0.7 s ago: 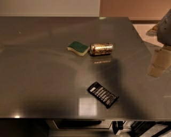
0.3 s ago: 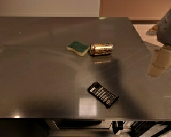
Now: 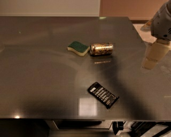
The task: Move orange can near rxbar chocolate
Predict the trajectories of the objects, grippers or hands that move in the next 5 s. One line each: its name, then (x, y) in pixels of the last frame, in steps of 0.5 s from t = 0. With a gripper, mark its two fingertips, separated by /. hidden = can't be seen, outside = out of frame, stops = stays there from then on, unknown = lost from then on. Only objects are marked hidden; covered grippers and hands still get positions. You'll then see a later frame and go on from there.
orange can: (102, 49) (102, 49) (102, 49) (102, 49) (102, 49) (102, 49) (102, 49) (105, 50) (108, 52) (110, 60) (111, 67)
robot gripper: (144, 71)/(141, 29) (132, 59)/(128, 25) (123, 55)/(119, 26) (117, 55)/(112, 30) (110, 55)/(106, 34) (108, 56)/(104, 40) (108, 55)/(105, 43) (112, 56)/(108, 44) (115, 58)/(112, 45) (118, 67)/(113, 52) (119, 74)/(114, 59)

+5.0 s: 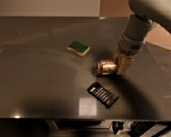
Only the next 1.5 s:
orange can: (111, 67) (110, 72) (110, 74) (111, 75)
robot gripper: (119, 74)/(114, 59) (119, 79)/(114, 63) (122, 86)/(113, 62) (125, 91)/(113, 60)

